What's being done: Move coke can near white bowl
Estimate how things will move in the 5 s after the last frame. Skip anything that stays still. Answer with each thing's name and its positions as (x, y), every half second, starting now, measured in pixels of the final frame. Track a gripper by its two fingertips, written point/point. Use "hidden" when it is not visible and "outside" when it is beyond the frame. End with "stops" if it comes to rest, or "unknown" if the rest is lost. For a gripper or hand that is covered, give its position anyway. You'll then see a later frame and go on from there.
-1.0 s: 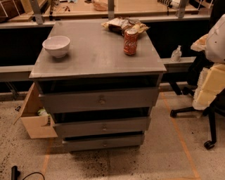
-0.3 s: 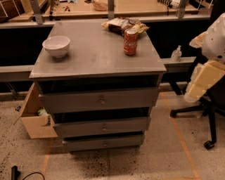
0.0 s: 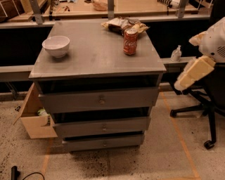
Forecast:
red coke can: (130, 42) (130, 42) (130, 42) (130, 42) (130, 42) (130, 42) (129, 43) (124, 41) (110, 34) (95, 34) (82, 39)
robot gripper with yellow fingers: (178, 88)/(178, 83) (162, 63)/(164, 58) (147, 47)/(149, 43) (136, 41)/(139, 36) (131, 42)/(135, 36) (126, 42)/(130, 35) (123, 41)/(127, 34) (117, 38)/(120, 31) (103, 31)/(106, 24) (87, 32)/(91, 25) (74, 37)/(78, 30)

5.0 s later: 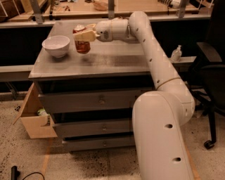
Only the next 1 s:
red coke can: (82, 39) (78, 42) (78, 47)
robot gripper with yellow fingers: (74, 37)/(78, 30) (70, 40)/(74, 32) (71, 45)/(73, 36)

